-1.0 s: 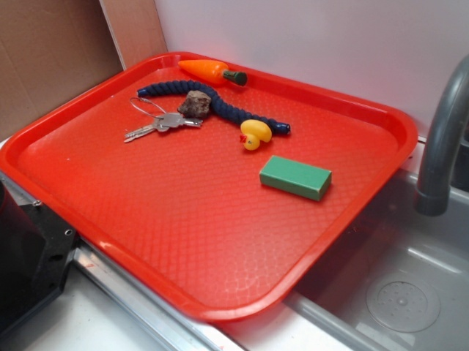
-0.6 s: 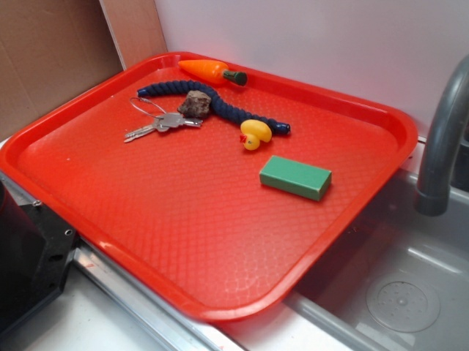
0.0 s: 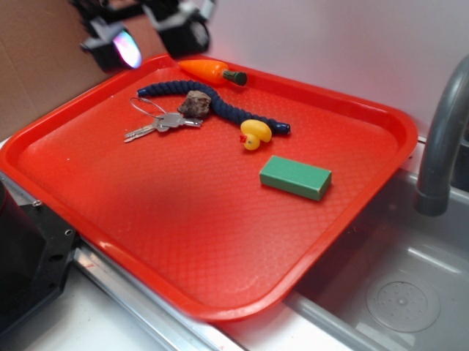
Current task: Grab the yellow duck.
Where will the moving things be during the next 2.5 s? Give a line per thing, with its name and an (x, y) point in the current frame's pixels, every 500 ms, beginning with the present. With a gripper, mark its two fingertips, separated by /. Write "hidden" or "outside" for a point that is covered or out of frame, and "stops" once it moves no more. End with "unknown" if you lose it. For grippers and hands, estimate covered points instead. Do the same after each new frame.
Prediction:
yellow rubber duck: (254, 135) (254, 135) (254, 135) (252, 134) (247, 132) (243, 131)
robot's right gripper: (133, 70)/(187, 58) (154, 86)/(209, 74) (200, 101)/(254, 100) (229, 131)/(281, 139) (243, 142)/(293, 153) (229, 131)/(266, 140)

